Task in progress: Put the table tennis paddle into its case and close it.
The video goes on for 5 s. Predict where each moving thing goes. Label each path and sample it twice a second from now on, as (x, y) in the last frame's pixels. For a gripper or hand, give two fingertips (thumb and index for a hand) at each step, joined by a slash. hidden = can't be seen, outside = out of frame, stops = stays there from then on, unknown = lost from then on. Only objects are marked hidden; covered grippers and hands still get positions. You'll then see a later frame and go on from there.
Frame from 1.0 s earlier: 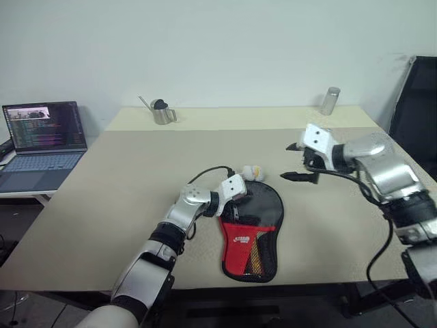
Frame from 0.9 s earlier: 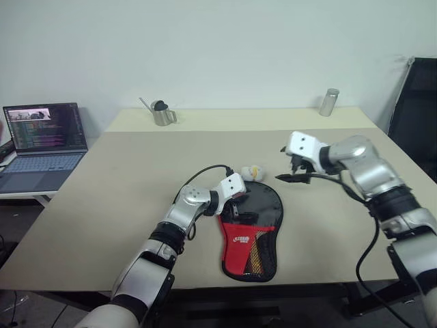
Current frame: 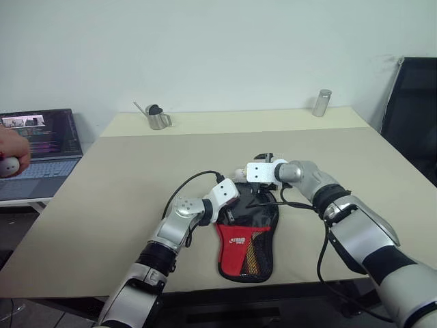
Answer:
red and black paddle case: (248, 231) (248, 231) (248, 231) (250, 231) (252, 232) (252, 232) (251, 232) (255, 234) (257, 236) (259, 239) (259, 239)
white plush keychain: (247, 176) (247, 176) (251, 176) hidden hidden hidden (307, 198) (312, 243) (313, 282) hidden (313, 312)
left gripper: (244, 204)/(253, 220) (243, 204)/(251, 221) (243, 204)/(251, 221) (245, 204)/(254, 220) (247, 204)/(256, 220) (248, 204)/(257, 220) (247, 204)/(256, 221) (249, 205)/(257, 221) (252, 206)/(261, 222) (253, 207)/(262, 224) (251, 202)/(259, 219)
right gripper: (253, 158)/(249, 187) (243, 159)/(241, 189) (249, 174)/(247, 183) (260, 173)/(259, 182) (272, 173)/(271, 181) (288, 178)/(287, 186) (308, 193)/(309, 202) (311, 237)/(315, 246) (313, 276)/(318, 286) (321, 327)/(326, 327) (315, 307)/(321, 316)
human hand: (14, 175)/(24, 168) (20, 180)/(29, 176) (25, 182)/(34, 176) (43, 181)/(53, 175) (62, 181)/(72, 175) (49, 207)/(60, 200) (3, 264)/(14, 256) outside outside outside outside

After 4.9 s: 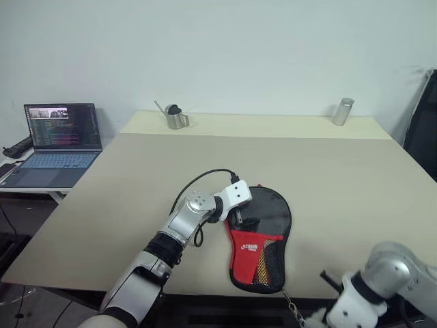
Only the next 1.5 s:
white plush keychain: (318, 323) (291, 269) (310, 268) (315, 271)
left gripper: (252, 204)/(260, 221) (246, 194)/(254, 214) (188, 181)/(201, 204) (115, 183)/(128, 209)
right gripper: (321, 318)/(326, 327) (292, 260)/(298, 270) (354, 206)/(363, 236) (356, 185)/(356, 213)

